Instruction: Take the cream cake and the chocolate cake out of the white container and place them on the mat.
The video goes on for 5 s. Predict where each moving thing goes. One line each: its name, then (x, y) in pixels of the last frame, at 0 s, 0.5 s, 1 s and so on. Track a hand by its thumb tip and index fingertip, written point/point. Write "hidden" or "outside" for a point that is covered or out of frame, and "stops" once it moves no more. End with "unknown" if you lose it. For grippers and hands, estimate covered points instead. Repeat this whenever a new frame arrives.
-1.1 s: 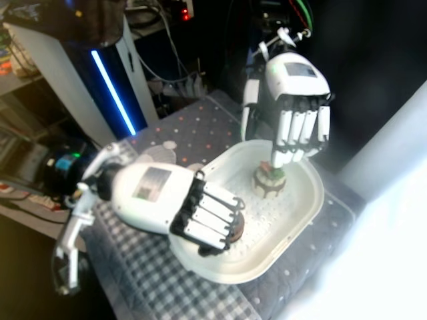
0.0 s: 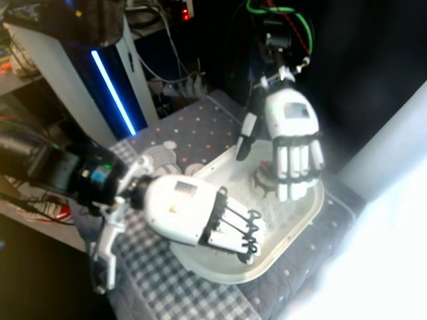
cream cake with chocolate drizzle: (269, 180) (269, 180) (271, 180) (272, 166) (264, 138) (242, 117) (216, 115) (203, 123) (217, 126) (231, 127) (231, 127)
chocolate cake with cherry: hidden hidden hidden hidden hidden (180, 161) (155, 152) (149, 151) (165, 159) (170, 161) (169, 160)
left robot hand: (209, 202)/(263, 225) (214, 207)/(266, 227) (220, 213)/(247, 218) (209, 202)/(236, 207) (190, 174)/(219, 181) (166, 150)/(193, 156) (144, 143)/(167, 149) (138, 140)/(162, 151) (137, 132)/(168, 150) (124, 135)/(149, 154) (110, 142)/(131, 156)
right robot hand: (240, 159)/(282, 199) (244, 168)/(274, 205) (253, 179)/(275, 195) (256, 168)/(277, 179) (249, 141)/(264, 151) (228, 118)/(237, 129) (203, 114)/(211, 126) (189, 114)/(205, 135) (181, 105)/(206, 140) (194, 96)/(227, 125) (207, 90)/(242, 111)

